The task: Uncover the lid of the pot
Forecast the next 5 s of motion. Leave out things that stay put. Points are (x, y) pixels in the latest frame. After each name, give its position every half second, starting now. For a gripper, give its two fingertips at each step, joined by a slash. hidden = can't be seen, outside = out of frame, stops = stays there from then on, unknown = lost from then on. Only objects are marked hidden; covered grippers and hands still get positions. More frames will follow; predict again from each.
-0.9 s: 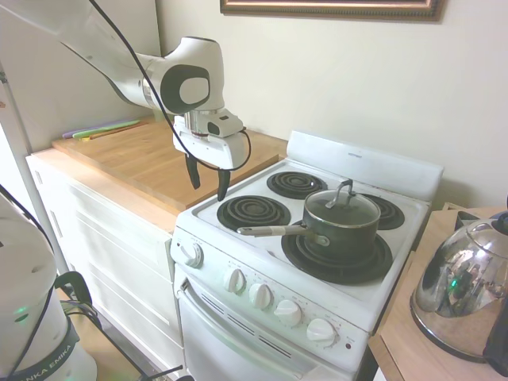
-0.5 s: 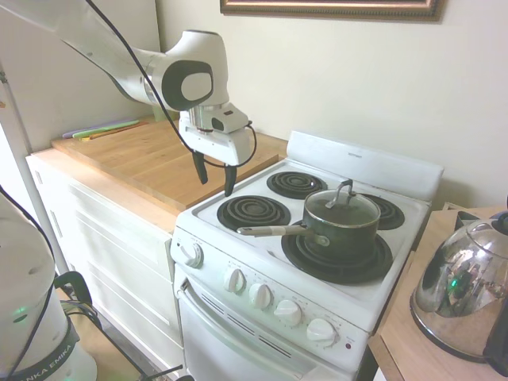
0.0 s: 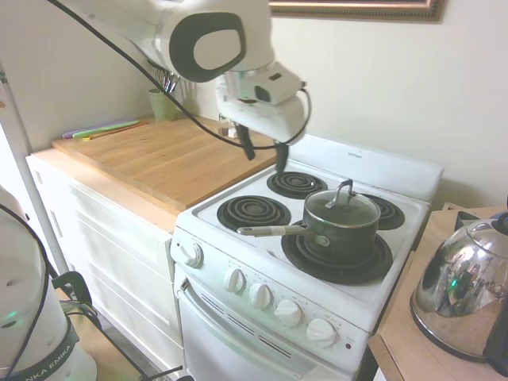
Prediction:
glass pot lid: (342, 206) (342, 206) (342, 206) (342, 206) (341, 205) (340, 198) (311, 169) (251, 146) (221, 144) (215, 157) (219, 165)
robot gripper: (252, 160)/(279, 175) (308, 173)/(342, 192) (332, 177)/(362, 194) (330, 184)/(347, 193) (337, 190)/(343, 194) (335, 183)/(342, 187) (307, 152)/(315, 155) (249, 133)/(256, 135) (219, 134)/(225, 135) (212, 147)/(217, 148) (215, 156)/(220, 157)

